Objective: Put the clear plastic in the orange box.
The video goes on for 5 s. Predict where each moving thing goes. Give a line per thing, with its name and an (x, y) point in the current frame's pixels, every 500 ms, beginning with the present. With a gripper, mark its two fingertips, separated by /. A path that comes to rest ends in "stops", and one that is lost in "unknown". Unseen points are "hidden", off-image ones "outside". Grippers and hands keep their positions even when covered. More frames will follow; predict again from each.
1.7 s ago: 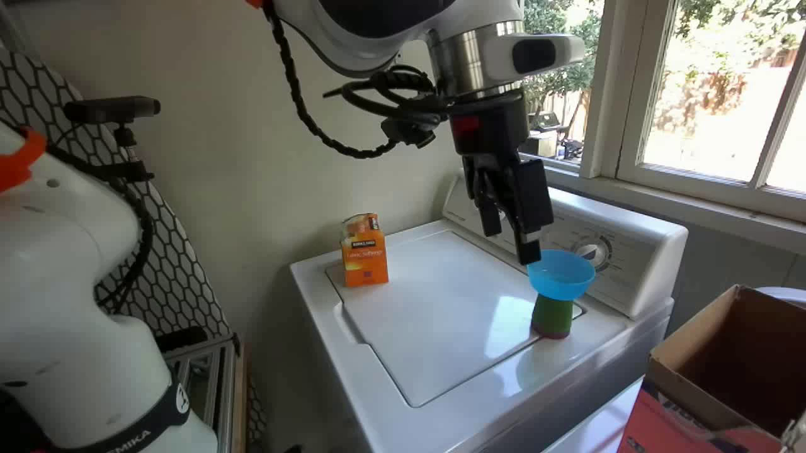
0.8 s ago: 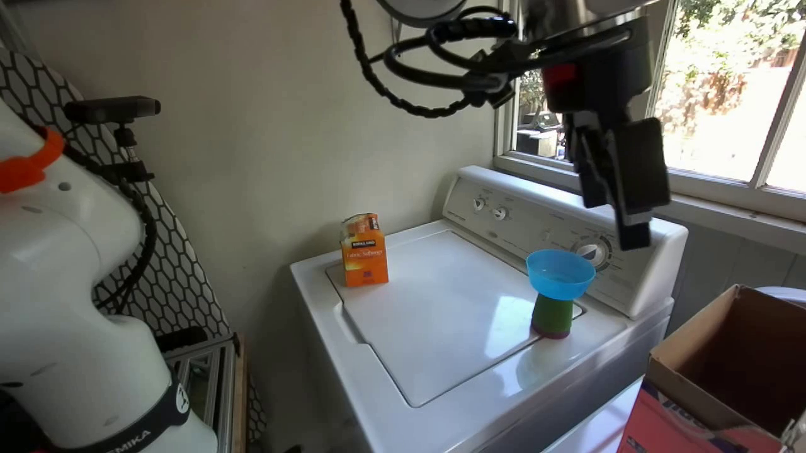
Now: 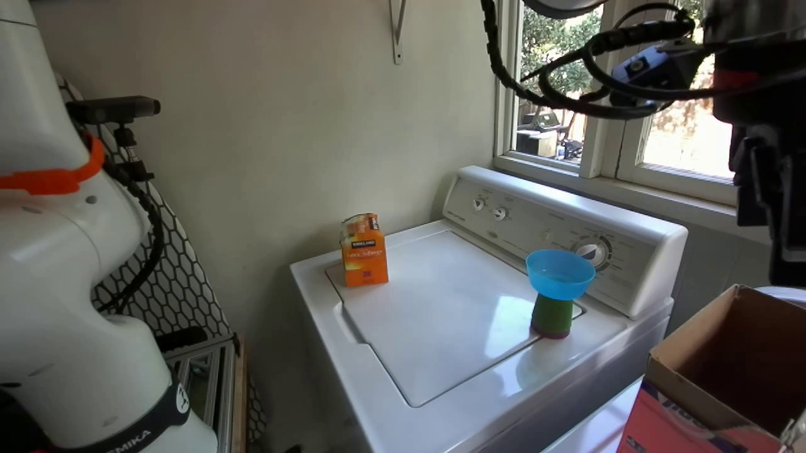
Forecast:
gripper: (795, 285)/(755, 230) outside outside outside outside outside outside outside outside outside outside

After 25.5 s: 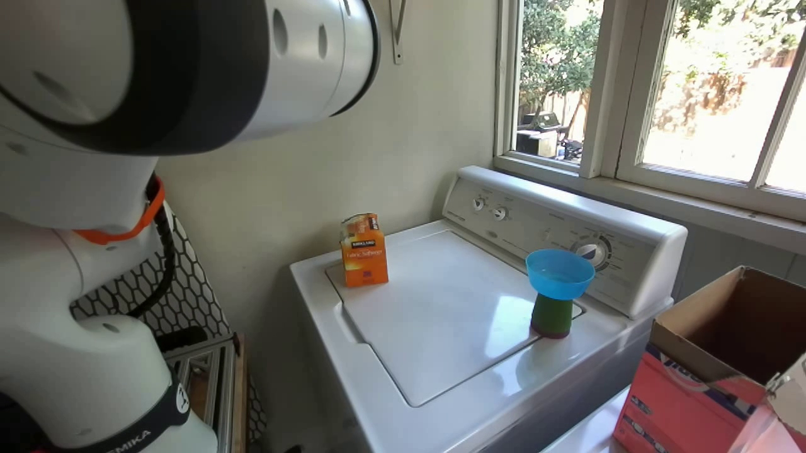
clear plastic zip bag: hidden hidden hidden hidden hidden hidden hidden (789, 81) (766, 159) (751, 179) (742, 187)

